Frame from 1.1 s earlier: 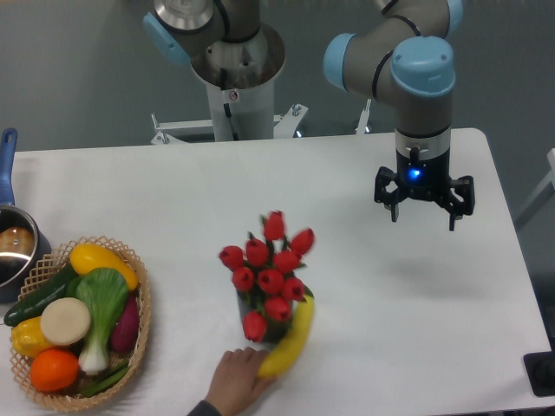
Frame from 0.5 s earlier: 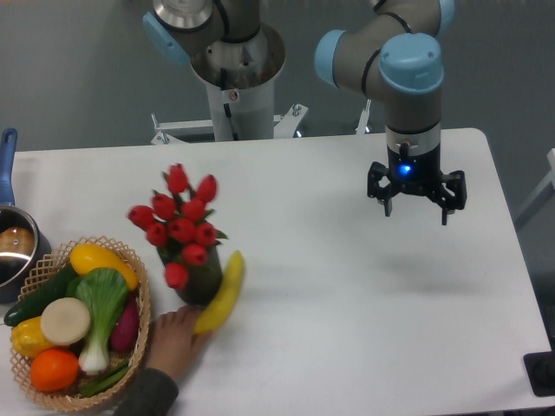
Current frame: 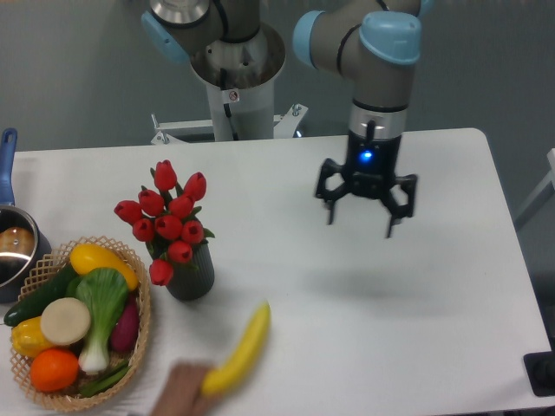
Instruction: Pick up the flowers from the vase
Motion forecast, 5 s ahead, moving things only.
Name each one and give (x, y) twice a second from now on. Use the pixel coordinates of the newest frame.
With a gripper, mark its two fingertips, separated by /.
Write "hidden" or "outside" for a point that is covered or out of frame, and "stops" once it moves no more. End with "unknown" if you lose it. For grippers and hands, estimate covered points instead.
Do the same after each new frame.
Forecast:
bunch of red tulips: (167, 224) (167, 224) (167, 224) (159, 222) (147, 220) (159, 226) (181, 224) (200, 206) (250, 185) (322, 191) (376, 223)
gripper: (394, 229)/(341, 218) (298, 241)/(250, 218) (231, 220)/(189, 188) (191, 238)/(155, 201) (166, 224)/(166, 224) (173, 216)/(173, 216) (192, 216)/(192, 216) (192, 202)/(192, 202) (228, 177)/(228, 177) (332, 191)/(332, 191) (391, 197)/(391, 197)

